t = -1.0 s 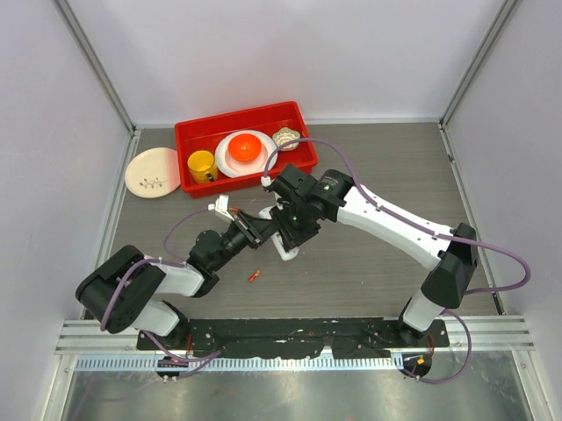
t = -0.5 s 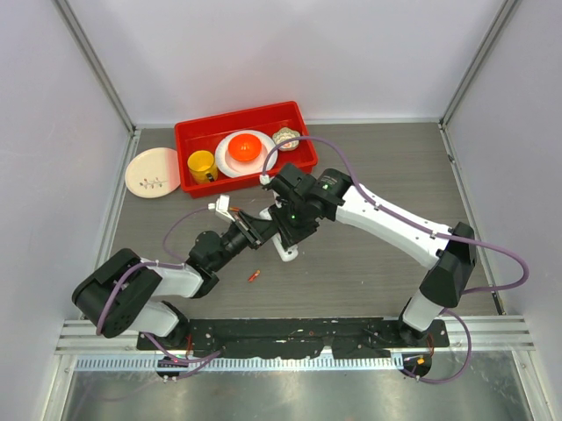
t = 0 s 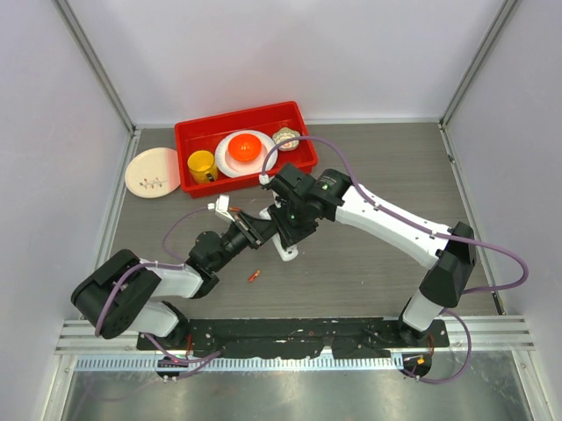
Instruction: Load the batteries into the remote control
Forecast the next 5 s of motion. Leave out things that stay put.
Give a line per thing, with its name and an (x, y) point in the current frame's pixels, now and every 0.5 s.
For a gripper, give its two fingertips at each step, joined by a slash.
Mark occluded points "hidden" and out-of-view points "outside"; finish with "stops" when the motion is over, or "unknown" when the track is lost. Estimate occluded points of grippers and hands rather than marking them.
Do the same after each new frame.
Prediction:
white remote control: (279, 234) (278, 233) (278, 233) (278, 233) (280, 235) (284, 235) (294, 242) stops
robot's left gripper: (282, 223)/(284, 222) (282, 223)/(284, 221) (282, 223)/(284, 221) (282, 222)/(284, 221) (283, 224)/(285, 222) (287, 224)/(289, 223) (302, 232)/(302, 230) stops
robot's right gripper: (285, 246)/(293, 242) (284, 247)/(292, 242) (284, 247)/(292, 242) (280, 248)/(294, 240) (277, 246)/(295, 236) (292, 234)/(318, 224) (299, 233)/(319, 229) (295, 250)/(307, 245) (294, 255)/(303, 251) stops

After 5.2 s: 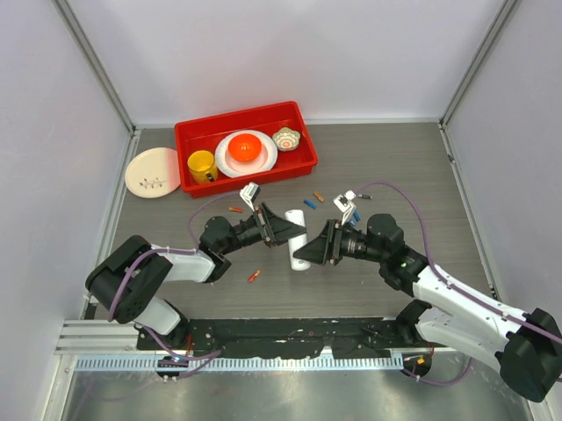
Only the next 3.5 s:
white remote control: (297, 239) (297, 239) (297, 239) (311, 238) (342, 220) (327, 230) (324, 231) (322, 233)
robot's left gripper: (305, 230)/(305, 228) (305, 230)/(305, 228) (305, 230)/(305, 228) (304, 228)/(304, 221) (250, 215)/(254, 211) (229, 236)/(241, 229) (228, 244)/(242, 236) (226, 248)/(241, 237)
robot's right gripper: (294, 253)/(300, 251) (295, 253)/(301, 252) (294, 252)/(296, 252) (299, 258)/(302, 257) (348, 233)/(356, 232) (335, 243)/(342, 240) (326, 245)/(337, 239) (308, 235)/(329, 228)

